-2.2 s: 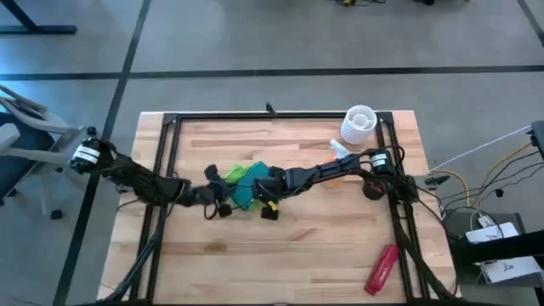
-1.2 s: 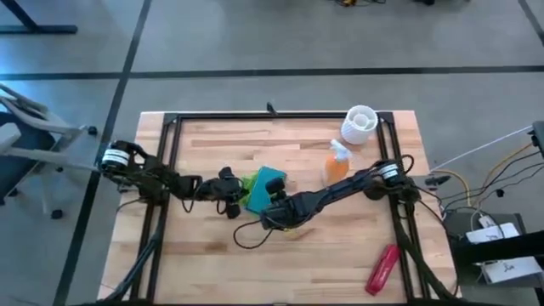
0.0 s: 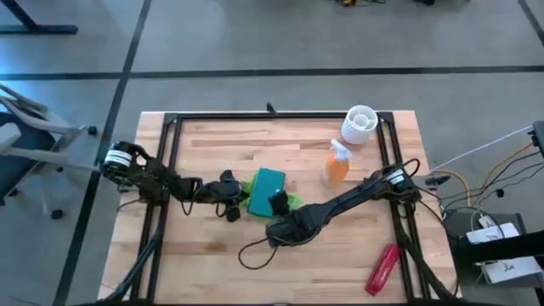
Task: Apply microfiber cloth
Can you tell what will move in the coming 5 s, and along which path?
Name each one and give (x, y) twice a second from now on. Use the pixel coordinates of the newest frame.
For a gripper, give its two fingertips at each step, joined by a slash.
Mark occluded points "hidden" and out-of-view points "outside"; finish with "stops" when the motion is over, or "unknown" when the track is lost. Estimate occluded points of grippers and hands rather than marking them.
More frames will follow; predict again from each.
smartphone with teal case: (266, 193) (264, 192) (264, 194) (265, 199) (265, 201) (264, 200) hidden hidden hidden (296, 179) (294, 183)
green microfiber cloth: (269, 198) (269, 200) (269, 202) (269, 208) (270, 209) stops
left gripper: (256, 194)/(256, 197) (256, 194)/(256, 197) (256, 194)/(256, 197) (257, 195)/(257, 198) (257, 195)/(257, 198) (261, 194)/(261, 197) (263, 192)/(263, 195) (259, 189)/(259, 192) (246, 190)/(246, 193) (259, 199)/(259, 206) (271, 200)/(271, 209)
right gripper: (268, 209)/(279, 210) (265, 207)/(276, 209) (264, 204)/(273, 210) (263, 199)/(269, 209) (260, 198)/(265, 208) (258, 195)/(262, 205) (256, 192)/(260, 202) (259, 188)/(262, 198) (271, 180)/(272, 188) (283, 174)/(281, 179) (279, 175)/(277, 179)

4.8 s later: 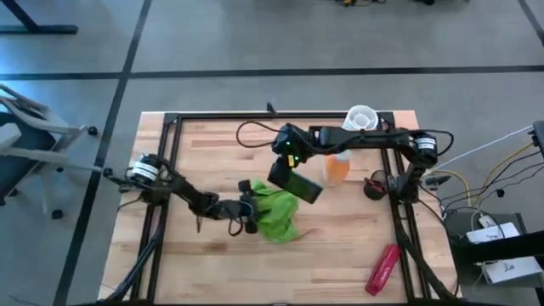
smartphone with teal case: (295, 183) (292, 184) (283, 183) (275, 181) (273, 180) (273, 180) (276, 182) (280, 185) stops
green microfiber cloth: (274, 211) (275, 210) (277, 204) (280, 198) (277, 194) (274, 191) (279, 194) (291, 200) (293, 206) (288, 210) (271, 198)
left gripper: (270, 201)/(269, 212) (271, 199)/(273, 206) (275, 193)/(277, 198) (279, 187)/(281, 190) (274, 181)/(276, 184) (267, 176)/(270, 179) (273, 179)/(275, 182) (286, 188)/(288, 191) (294, 196)/(295, 200) (286, 199)/(288, 202) (264, 184)/(266, 188)
right gripper: (281, 174)/(280, 178) (275, 176)/(274, 180) (267, 175)/(266, 179) (259, 174)/(258, 179) (258, 174)/(257, 178) (258, 174)/(257, 178) (260, 175)/(259, 180) (264, 179)/(262, 183) stops

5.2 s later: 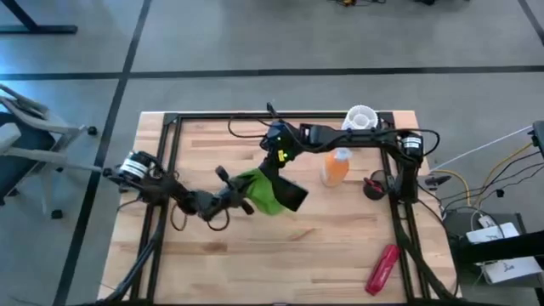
green microfiber cloth: (263, 191) (246, 183) (250, 185) (254, 188) (251, 190) (247, 194) (255, 196) (269, 198) (236, 180) (244, 179) (262, 184)
left gripper: (254, 177)/(257, 180) (246, 172)/(249, 175) (251, 180)/(253, 183) (255, 188)/(257, 191) (250, 186)/(252, 190) (244, 191)/(247, 194) (250, 191)/(252, 195) (262, 190)/(264, 194) (234, 174)/(236, 178) (242, 181)/(244, 184) (268, 189)/(270, 192)

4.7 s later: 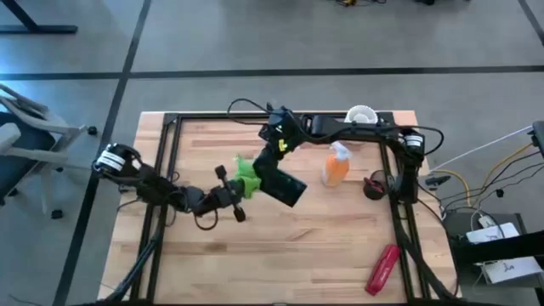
smartphone with teal case: (279, 184) (278, 181) (276, 181) (274, 182) (275, 182) (279, 185) (291, 187) (277, 183) (262, 180) (263, 181) (269, 182)
green microfiber cloth: (246, 177) (273, 189) (279, 193) (285, 198) (280, 196) (279, 191) (290, 197) (270, 195) (253, 190) (261, 190) (271, 195)
left gripper: (249, 182)/(251, 185) (280, 194)/(282, 197) (283, 196)/(285, 199) (286, 198)/(288, 201) (279, 193)/(281, 196) (275, 183)/(276, 187) (285, 189)/(287, 193) (266, 188)/(268, 192) (250, 183)/(251, 187) (258, 182)/(259, 186) (268, 187)/(269, 191)
right gripper: (263, 173)/(261, 177) (262, 171)/(260, 175) (261, 171)/(259, 175) (259, 171)/(257, 176) (259, 172)/(257, 177) (263, 174)/(261, 178) (272, 178)/(271, 182) (260, 174)/(258, 178) (247, 171)/(245, 175) (248, 172)/(246, 176) (253, 173)/(252, 177)

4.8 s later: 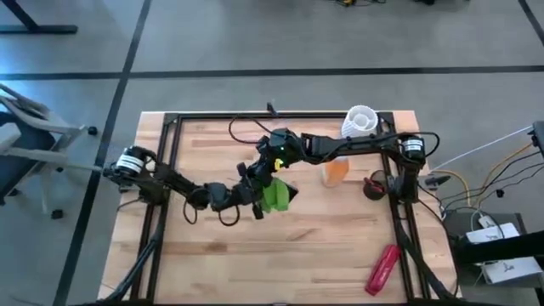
green microfiber cloth: (274, 195) (267, 195) (261, 195) (272, 205) (281, 211) (271, 200) (267, 197) (265, 196) (275, 203) (285, 210) (275, 204)
left gripper: (270, 187)/(272, 190) (264, 188)/(265, 191) (257, 188)/(259, 192) (268, 197)/(269, 201) (276, 205)/(278, 208) (266, 195)/(268, 198) (261, 190)/(263, 194) (260, 188)/(262, 192) (270, 196)/(272, 199) (281, 203)/(283, 206) (270, 197)/(272, 200)

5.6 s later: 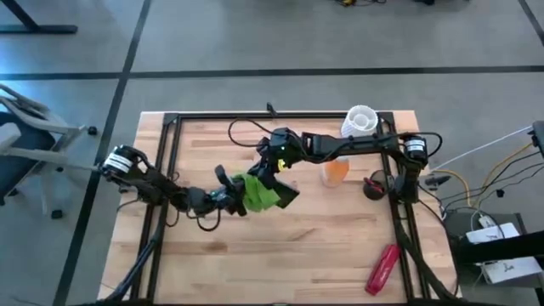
smartphone with teal case: (272, 187) (270, 186) (272, 187) (278, 190) (281, 195) (280, 194) (282, 199) (283, 203) (284, 200) stops
green microfiber cloth: (257, 192) (272, 204) (284, 207) (286, 205) (284, 209) (269, 210) (254, 210) (247, 206) (252, 212) stops
left gripper: (251, 185)/(252, 189) (265, 196)/(267, 199) (277, 199)/(279, 203) (279, 198)/(280, 201) (277, 201)/(278, 205) (261, 201)/(262, 204) (246, 200)/(248, 203) (241, 197)/(242, 200) (250, 200)/(248, 212) (253, 200)/(253, 221) (246, 196)/(251, 220)
right gripper: (257, 177)/(255, 181) (256, 177)/(254, 181) (257, 180)/(255, 184) (261, 183)/(260, 187) (265, 187)/(263, 191) (265, 186)/(263, 190) (267, 190)/(265, 195) stops

